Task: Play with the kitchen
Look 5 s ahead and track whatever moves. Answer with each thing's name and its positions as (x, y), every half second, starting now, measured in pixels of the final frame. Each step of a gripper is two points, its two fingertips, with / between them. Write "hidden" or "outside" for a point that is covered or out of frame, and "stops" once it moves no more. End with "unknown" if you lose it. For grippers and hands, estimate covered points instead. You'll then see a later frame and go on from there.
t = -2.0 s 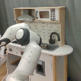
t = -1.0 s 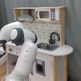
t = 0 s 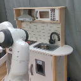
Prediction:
robot gripper: (5, 49)/(5, 50) (7, 49)/(6, 51) (9, 51)/(8, 52) (12, 51)/(11, 54) (15, 52)/(14, 55) (17, 52)/(16, 55) (19, 52)/(18, 55) (21, 51)/(20, 55) (21, 51)/(21, 55) (22, 51)/(22, 55) (22, 52)/(22, 54)

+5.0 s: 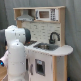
robot gripper: (22, 52)/(22, 54) (22, 52)/(22, 54) (22, 52)/(22, 54) (22, 52)/(22, 54) (22, 52)/(22, 54) (22, 51)/(22, 54) (22, 51)/(22, 55) (21, 51)/(21, 55) (20, 51)/(20, 55) (19, 51)/(19, 55) (18, 50)/(17, 54)

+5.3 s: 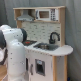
robot gripper: (16, 50)/(16, 54) (14, 49)/(13, 53) (9, 50)/(8, 53) (5, 50)/(5, 53) outside outside outside outside outside outside outside

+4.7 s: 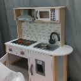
white toy oven door with window: (2, 70) (2, 70) (2, 70) (2, 70) (2, 70) (2, 70) (2, 70) (4, 70) (8, 70) (12, 70) (15, 70)
robot gripper: outside outside outside outside outside outside outside outside outside (15, 68)/(13, 66) (17, 67)/(15, 65)

